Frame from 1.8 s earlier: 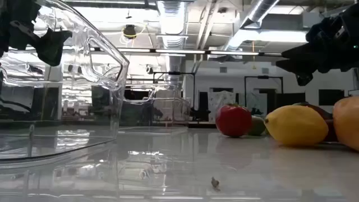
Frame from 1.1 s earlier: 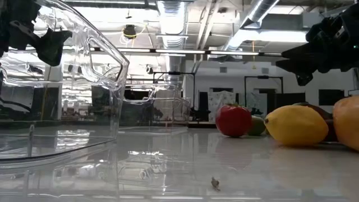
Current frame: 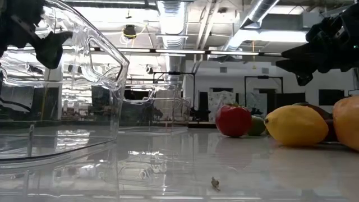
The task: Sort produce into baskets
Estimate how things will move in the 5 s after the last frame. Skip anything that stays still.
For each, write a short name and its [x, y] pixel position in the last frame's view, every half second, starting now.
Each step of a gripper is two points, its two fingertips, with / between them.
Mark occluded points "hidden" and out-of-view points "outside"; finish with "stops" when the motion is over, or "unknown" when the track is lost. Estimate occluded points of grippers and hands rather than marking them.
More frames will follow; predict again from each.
red tomato: [233, 120] [233, 120] [233, 120] [233, 120] [233, 120] [233, 120] [233, 120] [233, 120] [224, 101] [194, 65] [163, 85]
robot's left gripper: [79, 38]/[55, 9] [81, 38]/[59, 11] [85, 29]/[63, 5] [123, 36]/[120, 21] [187, 56]/[190, 45] [223, 89]/[231, 85] [235, 111]/[245, 109] [231, 115]/[237, 115] [230, 90]/[234, 88] [189, 51]/[194, 51] [157, 88]/[161, 89]
robot's right gripper: [282, 57]/[276, 66] [282, 57]/[276, 66] [277, 55]/[274, 66] [277, 41]/[273, 53] [273, 48]/[269, 63] [272, 43]/[268, 56] [275, 43]/[268, 55] [275, 40]/[268, 52] [270, 45]/[264, 56] [263, 53]/[258, 64] [262, 59]/[257, 69]

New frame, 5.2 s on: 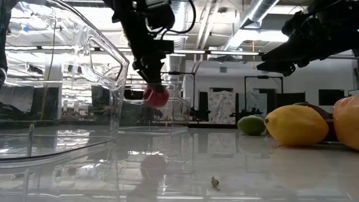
red tomato: [156, 96] [159, 104] [158, 115] [160, 116] [159, 116] [163, 116] [166, 117] stops
green lime: [252, 125] [252, 125] [252, 125] [252, 125] [252, 125] [250, 121] [245, 110] [240, 99] [181, 73] [143, 99] [138, 120]
green lime: hidden hidden hidden hidden hidden hidden hidden [244, 123] [236, 124] stops
robot's left gripper: [157, 90]/[161, 91] [157, 91]/[162, 92] [182, 82]/[189, 80] [231, 91]/[240, 90] [246, 107]/[256, 111] [247, 121]/[256, 126] [249, 128]/[257, 133] [232, 101]/[236, 101] [169, 74]/[174, 75] [144, 91]/[152, 93] [192, 88]/[203, 87]
robot's right gripper: [261, 58]/[257, 67] [261, 58]/[257, 68] [261, 58]/[256, 67] [261, 65]/[259, 73] [265, 73]/[263, 80] [264, 72]/[262, 80] [264, 70]/[262, 78] [263, 68]/[263, 75] [258, 58]/[258, 65] [253, 70]/[252, 76] [260, 69]/[258, 78]

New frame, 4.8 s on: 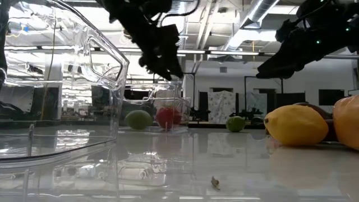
green lime: [139, 120] [137, 120] [135, 120] [133, 120] [133, 121] [133, 121] [131, 121] stops
green lime: [236, 124] [236, 124] [236, 124] [234, 118] [225, 86] [177, 79] [145, 119] [148, 119] [150, 120] stops
yellow lemon: hidden hidden hidden hidden hidden hidden hidden hidden hidden [238, 79] [191, 77]
robot's left gripper: [172, 81]/[183, 79] [215, 101]/[225, 103] [229, 115]/[242, 118] [234, 126]/[240, 128] [221, 91]/[226, 92] [174, 83]/[181, 84] [158, 87]/[169, 89] [159, 64]/[171, 64] [159, 61]/[170, 60] [161, 68]/[171, 68] [150, 34]/[159, 28]
robot's right gripper: [258, 69]/[256, 77] [266, 74]/[264, 83] [271, 77]/[269, 86] [267, 74]/[266, 82] [263, 68]/[261, 75] [260, 65]/[259, 71] [263, 92]/[263, 95] [274, 119]/[276, 119] [276, 128]/[277, 128] [219, 72]/[220, 78] [175, 71]/[178, 76]

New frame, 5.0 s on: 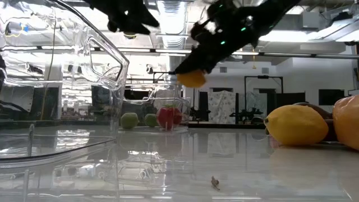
red tomato: [169, 117] [169, 117] [163, 117] [160, 116] stops
yellow lemon: [191, 77] [164, 99] [154, 111] [148, 118] stops
red apple: hidden hidden hidden hidden hidden hidden [263, 116] [211, 87] [183, 88] [170, 100] [176, 117]
robot's left gripper: [150, 34]/[159, 28] [147, 34]/[155, 27] [151, 44]/[159, 40] [156, 45]/[165, 40] [157, 45]/[165, 41] [156, 46]/[165, 43] [155, 46]/[164, 44] [167, 35]/[172, 28] [152, 30]/[156, 21] [154, 31]/[158, 22] [153, 33]/[157, 24]
robot's right gripper: [175, 71]/[178, 76] [158, 77]/[164, 82] [196, 74]/[200, 79] [244, 100]/[252, 99] [265, 117]/[276, 114] [274, 123]/[284, 120] [259, 118]/[267, 117] [198, 71]/[201, 78] [161, 77]/[167, 82] [156, 79]/[163, 85] [209, 80]/[209, 86]

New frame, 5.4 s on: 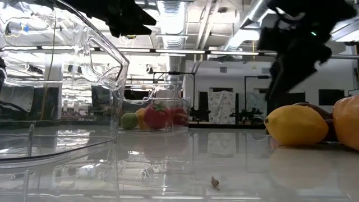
dark reddish-purple fruit: [307, 120] [310, 120] [280, 98] [218, 74] [168, 96] [152, 116] stops
small red fruit: hidden hidden hidden hidden hidden hidden hidden hidden hidden [220, 75] [171, 74]
robot's left gripper: [152, 33]/[157, 25] [152, 30]/[158, 25] [152, 27]/[158, 21] [152, 16]/[156, 5] [150, 22]/[155, 11] [147, 31]/[152, 20] stops
robot's right gripper: [271, 98]/[266, 100] [293, 123]/[289, 121] [276, 106]/[272, 108] [197, 59]/[200, 67] [153, 66]/[160, 73] [179, 78]/[181, 83] [246, 116]/[243, 116] [271, 128]/[267, 127] [266, 126]/[263, 125] [213, 66]/[213, 68] [165, 74]/[167, 76]

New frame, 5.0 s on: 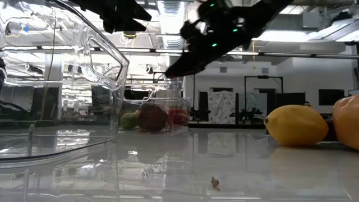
small red fruit: [171, 74] [170, 123] stops
yellow lemon: [296, 126] [296, 126] [296, 126] [296, 126] [296, 126] [294, 125] [289, 125] [264, 114] [211, 87] [236, 120] [314, 123]
robot's left gripper: [147, 30]/[152, 21] [146, 32]/[152, 24] [145, 34]/[151, 25] [155, 41]/[158, 28] [156, 40]/[158, 26] [155, 40]/[157, 26] [152, 32]/[152, 15] [143, 35]/[142, 14] [141, 34]/[147, 13] [136, 27]/[143, 0] [132, 25]/outside
robot's right gripper: [165, 74]/[167, 76] [168, 75]/[169, 79] [235, 85]/[222, 94] [270, 72]/[253, 82] [331, 77]/[305, 91] [314, 67]/[290, 78] [293, 128]/[271, 122] [275, 127]/[262, 122] [206, 81]/[203, 79] [173, 53]/[174, 52] [247, 86]/[243, 86]

